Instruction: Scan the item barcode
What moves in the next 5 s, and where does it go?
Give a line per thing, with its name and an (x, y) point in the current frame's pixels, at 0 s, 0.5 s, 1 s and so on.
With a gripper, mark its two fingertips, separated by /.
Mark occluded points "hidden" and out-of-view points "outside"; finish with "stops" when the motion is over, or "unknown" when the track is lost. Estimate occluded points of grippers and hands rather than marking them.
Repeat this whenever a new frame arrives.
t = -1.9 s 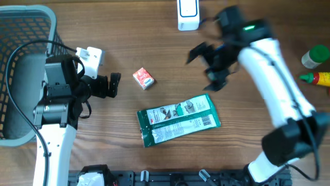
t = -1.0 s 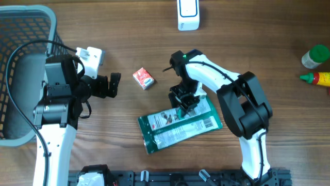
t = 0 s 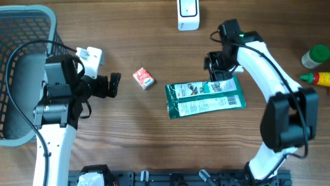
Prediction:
green 3M glove packet: (205, 98) (205, 98) (205, 98) (204, 95) (203, 90) (203, 89) (203, 89) (199, 89) (192, 90) (189, 84) (189, 84)
robot's right gripper: (205, 69)/(209, 81) (208, 94)/(208, 94) (190, 116)/(190, 116) (179, 118)/(179, 118) (159, 85)/(159, 86) (212, 56)/(212, 56) (241, 69)/(241, 69) (237, 90)/(237, 90) (211, 102)/(211, 102) (194, 81)/(214, 86) (195, 93)/(213, 97)

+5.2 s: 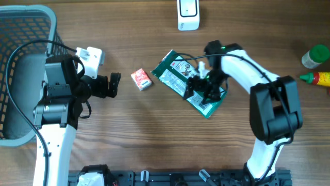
green 3M glove packet: (189, 84) (189, 84) (189, 84) (188, 86) (184, 87) (204, 75) (201, 76) (184, 78) (195, 69) (187, 74) (178, 83)
robot's right gripper: (182, 100)/(200, 104) (190, 76)/(210, 77) (193, 77)/(213, 73) (197, 88)/(206, 84) (199, 92)/(199, 92) (212, 81)/(213, 81) (204, 81)/(204, 81) (191, 81)/(191, 81) (201, 74)/(201, 74) (193, 81)/(193, 81) (179, 92)/(179, 92)

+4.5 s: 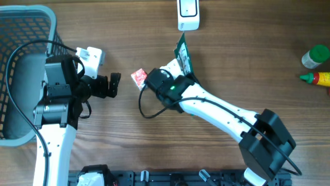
green 3M glove packet: (187, 74) (178, 83) (169, 91) (168, 91) (162, 90) (160, 98) (161, 97) (161, 97) (163, 97) (172, 97) (162, 90)
robot's left gripper: (93, 68)/(120, 76) (93, 68)/(120, 76) (93, 68)/(120, 76) (93, 68)/(120, 76) (93, 68)/(120, 76) (98, 64)/(124, 71) (112, 73)/(133, 73) (136, 93)/(149, 84) (146, 95)/(154, 88) (161, 91)/(162, 91) (149, 82)/(149, 82)
robot's right gripper: (193, 81)/(193, 81) (179, 92)/(179, 92) (161, 105)/(161, 105) (161, 96)/(161, 96) (157, 100)/(157, 100) (161, 99)/(161, 99) (173, 95)/(173, 95) (183, 91)/(183, 91) (184, 91)/(184, 91) (185, 92)/(185, 92) (186, 96)/(187, 96)

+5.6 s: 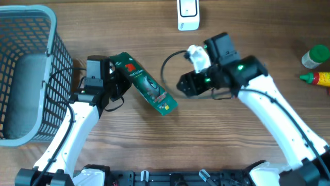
green 3M glove packet: (144, 83) (141, 81) (138, 80) (138, 80) (139, 80) (141, 81) (144, 81) (151, 79) (167, 79) (179, 90) (193, 82)
robot's left gripper: (131, 79)/(131, 79) (127, 78)/(127, 78) (127, 76)/(127, 76) (127, 75)/(127, 75) (127, 75)/(127, 75) (128, 75)/(128, 75) (131, 76)/(131, 76) (128, 87)/(137, 70) (127, 89)/(140, 70) (122, 88)/(136, 69) (119, 89)/(133, 71)
robot's right gripper: (176, 87)/(191, 78) (159, 93)/(179, 76) (152, 104)/(170, 84) (154, 107)/(171, 87) (147, 100)/(163, 80) (145, 94)/(160, 74) (148, 89)/(157, 78) (158, 83)/(159, 82) (175, 77)/(176, 77) (188, 89)/(188, 89) (204, 85)/(204, 85)

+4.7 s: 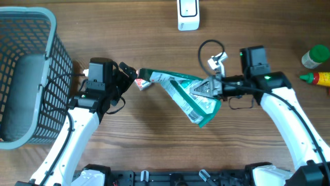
green 3M glove packet: (181, 94) (201, 74) (200, 65) (185, 55) (172, 28) (166, 0) (164, 0) (162, 0) hidden hidden (291, 40)
robot's right gripper: (191, 91)/(191, 91) (209, 82)/(209, 82) (210, 81)/(210, 81) (206, 70)/(206, 70) (194, 24)/(194, 24) (188, 1)/(188, 1) (179, 3)/(179, 2) (174, 6)/(174, 6) (177, 12)/(177, 12) (238, 5)/(238, 5) (295, 31)/(295, 31)

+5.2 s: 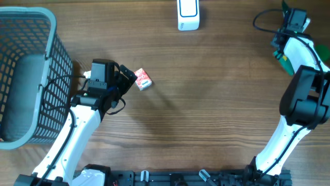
small red and white tissue pack: (143, 80) (143, 80) (143, 80) (143, 80) (143, 80) (143, 80) (146, 80) (161, 84) (177, 87) stops
robot's right gripper: (288, 43)/(288, 43) (284, 39)/(303, 50) (245, 16)/(257, 32) (179, 55)/(189, 69) (153, 70)/(159, 83) (146, 76)/(150, 85) (147, 83)/(148, 86) (161, 78)/(161, 78) (169, 77)/(190, 73) (177, 85)/(185, 90) (175, 87)/(180, 94)

